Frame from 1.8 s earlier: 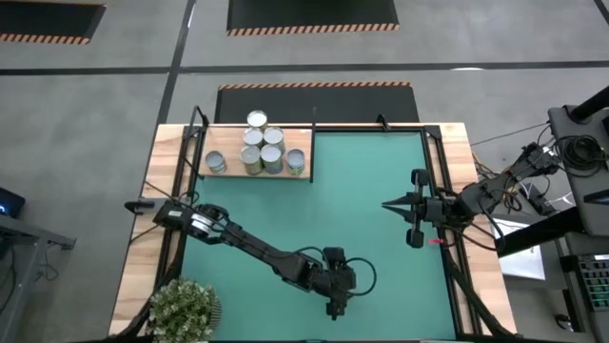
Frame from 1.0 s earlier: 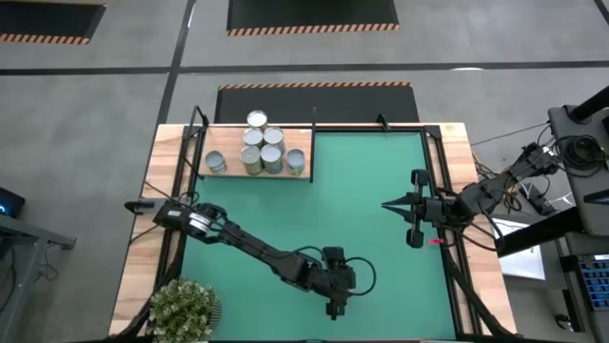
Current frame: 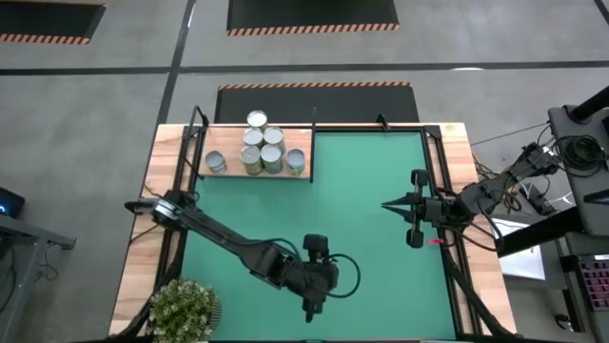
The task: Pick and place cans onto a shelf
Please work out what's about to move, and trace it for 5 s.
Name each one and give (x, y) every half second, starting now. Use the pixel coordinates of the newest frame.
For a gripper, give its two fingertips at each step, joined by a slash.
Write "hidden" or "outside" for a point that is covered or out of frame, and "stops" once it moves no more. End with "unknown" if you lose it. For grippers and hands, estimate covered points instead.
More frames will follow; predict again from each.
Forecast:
silver tin can: hidden (289, 215) (260, 167) (239, 140) (231, 136) (226, 138) stops
robot's left gripper: (337, 262)/(335, 284) (294, 202)/(301, 223) (242, 138)/(260, 151) (206, 112)/(226, 117) (213, 116)/(231, 118) (216, 124)/(232, 124) (213, 130)/(230, 128) (212, 132)/(228, 129) (211, 132)/(228, 130) (211, 132)/(228, 130) (217, 126)/(234, 126)

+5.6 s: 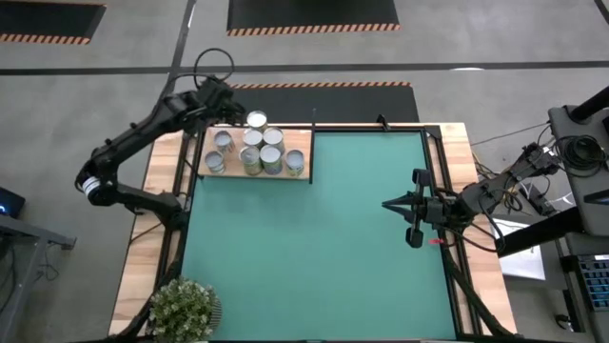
robot's left gripper: (215, 108)/(230, 111) (229, 126)/(233, 128) (229, 140)/(229, 140) (226, 139)/(226, 139) stops

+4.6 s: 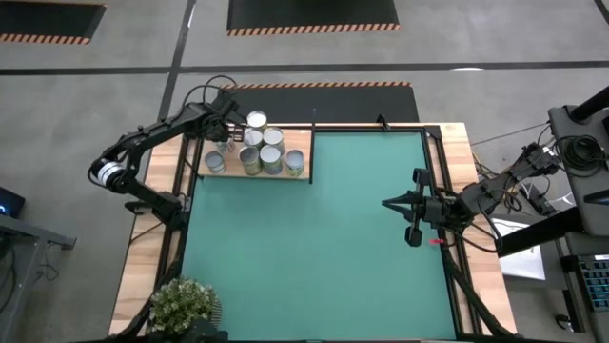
robot's left gripper: (221, 136)/(221, 136) (222, 135)/(222, 135) (221, 136)/(221, 136) (223, 129)/(223, 129) (221, 130)/(221, 130) (223, 137)/(223, 137) (222, 137)/(222, 137) (223, 135)/(223, 135) (224, 138)/(224, 138) (225, 137)/(225, 137) (243, 120)/(243, 120)
robot's right gripper: (388, 201)/(388, 201) (388, 201)/(388, 201) (388, 201)/(388, 201) (388, 201)/(388, 201) (388, 201)/(388, 201) (388, 201)/(388, 201) (388, 201)/(388, 201) (388, 201)/(388, 201) (388, 198)/(388, 198) (388, 197)/(388, 197) (388, 185)/(388, 185)

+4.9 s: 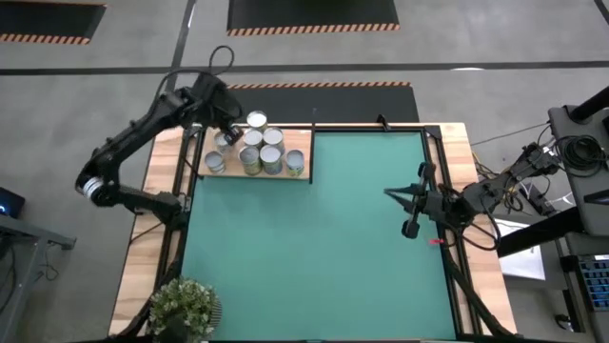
robot's left gripper: (235, 122)/(235, 122) (256, 130)/(256, 130) (245, 119)/(245, 119) (221, 125)/(221, 125) (222, 137)/(222, 137) (236, 141)/(236, 141) (224, 131)/(224, 131) (222, 140)/(222, 140) (224, 130)/(224, 130) (242, 125)/(242, 125) (239, 130)/(239, 130)
robot's right gripper: (389, 191)/(389, 191) (371, 172)/(371, 172) (362, 148)/(362, 148) stops

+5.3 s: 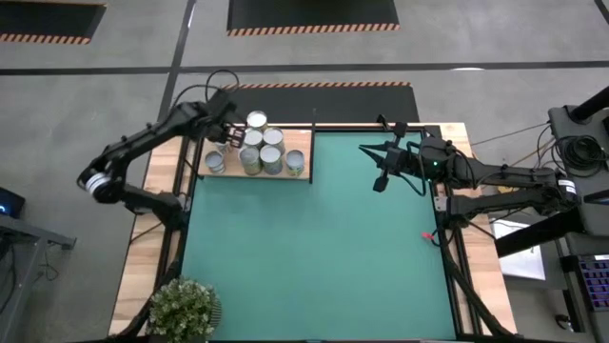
robot's left gripper: (224, 135)/(224, 135) (222, 136)/(222, 136) (220, 141)/(220, 141) (217, 145)/(217, 145) (216, 144)/(216, 144) (215, 143)/(215, 143) (213, 142)/(213, 142) (215, 136)/(215, 136) (254, 141)/(254, 141) (264, 156)/(264, 156) (267, 148)/(267, 148)

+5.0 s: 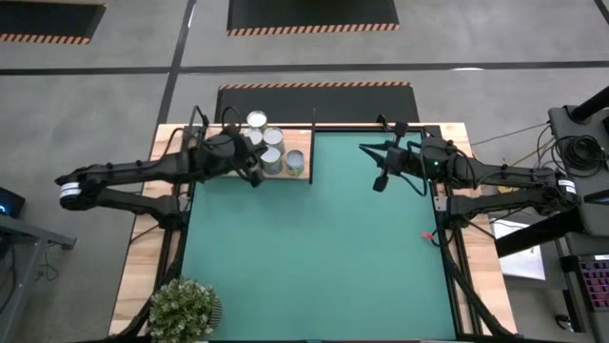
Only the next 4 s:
robot's left gripper: (267, 148)/(267, 148) (265, 149)/(265, 149) (260, 148)/(260, 148) (249, 152)/(249, 152) (234, 155)/(234, 155) (236, 161)/(236, 161) (233, 158)/(233, 158) (238, 158)/(238, 158) (239, 157)/(239, 157)
robot's right gripper: (362, 143)/(362, 143) (359, 142)/(359, 142) (337, 147)/(337, 147) (320, 148)/(320, 148) (322, 149)/(322, 149) (323, 153)/(323, 153) stops

